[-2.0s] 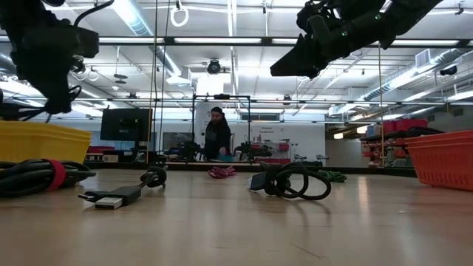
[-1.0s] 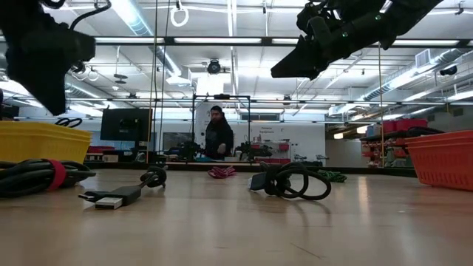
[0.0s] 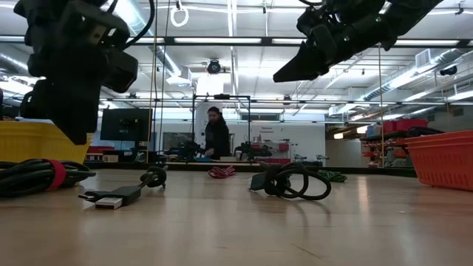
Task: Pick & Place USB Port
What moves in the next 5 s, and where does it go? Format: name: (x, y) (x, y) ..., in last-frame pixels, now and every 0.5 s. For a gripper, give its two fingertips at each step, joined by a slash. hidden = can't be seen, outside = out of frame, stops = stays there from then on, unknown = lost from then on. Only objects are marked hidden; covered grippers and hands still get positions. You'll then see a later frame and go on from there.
black cable bundle with red strap: (38, 177) (38, 177) (38, 177) (38, 177) (38, 178) (48, 176) (95, 143) (131, 54) (65, 79) (35, 75) (28, 101)
robot's left gripper: (82, 143)/(91, 132) (91, 120)/(103, 104) (47, 112)/(50, 109) (36, 128)/(48, 127) (19, 162)/(43, 163) (24, 192)/(35, 192) (94, 149)/(96, 149) (121, 62)/(122, 62) (54, 83)/(55, 84) (26, 79)/(26, 80) (19, 105)/(19, 106)
robot's right gripper: (275, 77)/(275, 79) (282, 96)/(282, 97) (280, 91)/(280, 92) (281, 92)/(281, 94) (281, 94)/(282, 95) stops

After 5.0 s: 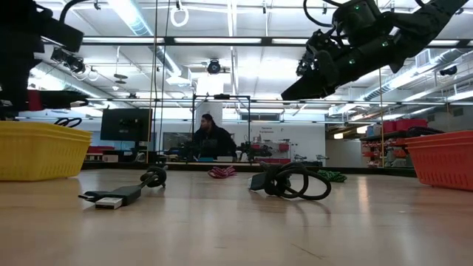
black cable bundle with red strap: (28, 101) (28, 122) hidden hidden hidden hidden hidden hidden hidden hidden hidden
short black USB cable: (130, 189) (130, 189) (130, 189) (130, 189) (130, 189) (130, 189) (129, 189) (135, 179) (175, 134) (154, 60) (119, 34)
robot's left gripper: (19, 105)/(19, 106) (17, 104)/(20, 107) (41, 104)/(46, 106) (96, 107)/(106, 100) (116, 154)/(135, 144) (126, 182)/(151, 168) (145, 198)/(171, 183) (148, 198)/(149, 197) (205, 131)/(205, 131) (163, 62)/(163, 62) (128, 26)/(128, 26)
robot's right gripper: (282, 96)/(283, 98) (282, 96)/(283, 98) (282, 96)/(283, 98) (282, 96)/(283, 98) (282, 97)/(283, 98) (283, 99)/(284, 99) (284, 100)/(284, 100) (284, 100)/(284, 101) (284, 100)/(284, 101) (284, 101)/(286, 103) (286, 105)/(287, 106)

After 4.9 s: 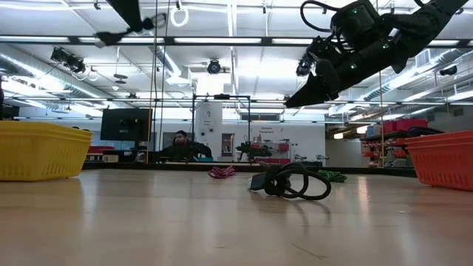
short black USB cable: (131, 30) (69, 47) (54, 77) (41, 101) (38, 101) (37, 101) (51, 114) (65, 128) stops
robot's left gripper: (138, 32)/(138, 32) (79, 50)/(79, 50) (44, 95)/(43, 95) (44, 104)/(44, 104) (41, 104)/(41, 104) (34, 104)/(33, 104) (41, 104)/(39, 104) (62, 103)/(61, 102) (133, 87)/(137, 84) (183, 112)/(193, 106) (203, 156)/(215, 150)
robot's right gripper: (286, 104)/(287, 105) (286, 104)/(287, 105) (285, 103)/(287, 104) (285, 103)/(287, 104) (285, 103)/(287, 104) (285, 103)/(287, 104) (285, 103)/(287, 104) (285, 103)/(287, 104) (285, 103)/(287, 104) (282, 96)/(284, 98) (282, 95)/(282, 97)

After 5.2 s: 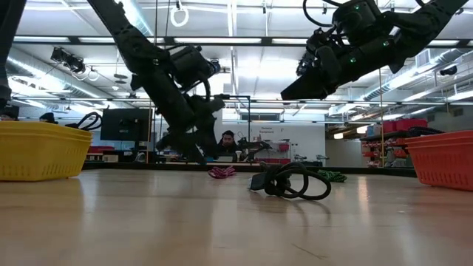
pink cord bundle: (222, 172) (223, 172) (223, 156) (222, 129) (221, 102) (227, 64) (243, 40) (250, 23) (250, 13) stops
robot's left gripper: (206, 164)/(218, 158) (222, 169)/(235, 162) (217, 184)/(229, 181) (215, 184)/(215, 184) (224, 122)/(225, 122) (222, 71)/(222, 71) (242, 45)/(243, 45) (252, 23)/(252, 23) (254, 15)/(254, 14) (255, 10)/(255, 9) (254, 14)/(255, 12)
robot's right gripper: (282, 94)/(282, 97) (282, 95)/(282, 97) (283, 97)/(283, 99) (283, 98)/(284, 101) (286, 105)/(287, 106) (280, 89)/(280, 92) (273, 44)/(272, 50) (273, 5)/(271, 12) outside outside outside

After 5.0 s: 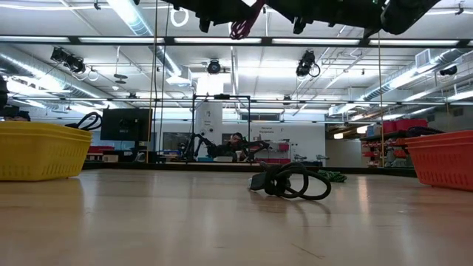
pink cord bundle: (250, 13) (270, 18) (333, 21) (389, 61) (434, 82) (441, 100) (440, 115) (438, 123) (435, 129) stops
robot's left gripper: (254, 14)/(255, 12) (249, 18)/(250, 17) (240, 30)/(241, 28) (240, 30)/(241, 29) (240, 30)/(241, 29) (240, 30)/(241, 29) (239, 33)/(240, 32) stops
robot's right gripper: outside (278, 4)/(278, 4) (337, 7)/(337, 7) (380, 51)/(380, 52) (430, 81)/(430, 82) (446, 110)/(446, 111) (445, 119)/(445, 120) (452, 132)/(452, 132) (455, 127)/(454, 132) (452, 125)/(448, 135) (447, 111)/(444, 120)

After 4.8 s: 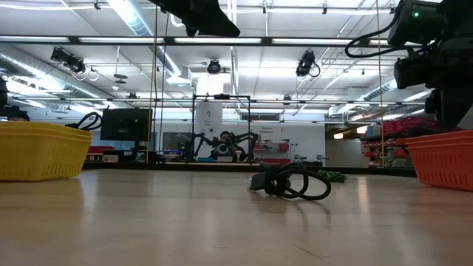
robot's right gripper: (449, 127)/(446, 135) (393, 63)/(393, 70) (315, 40)/(315, 45) (286, 86)/(288, 90) (280, 118)/(284, 120) (278, 137)/(283, 137) (267, 130)/(273, 134) (269, 158)/(276, 159) (277, 164)/(284, 165) (276, 173)/(284, 173) (277, 179)/(279, 179)

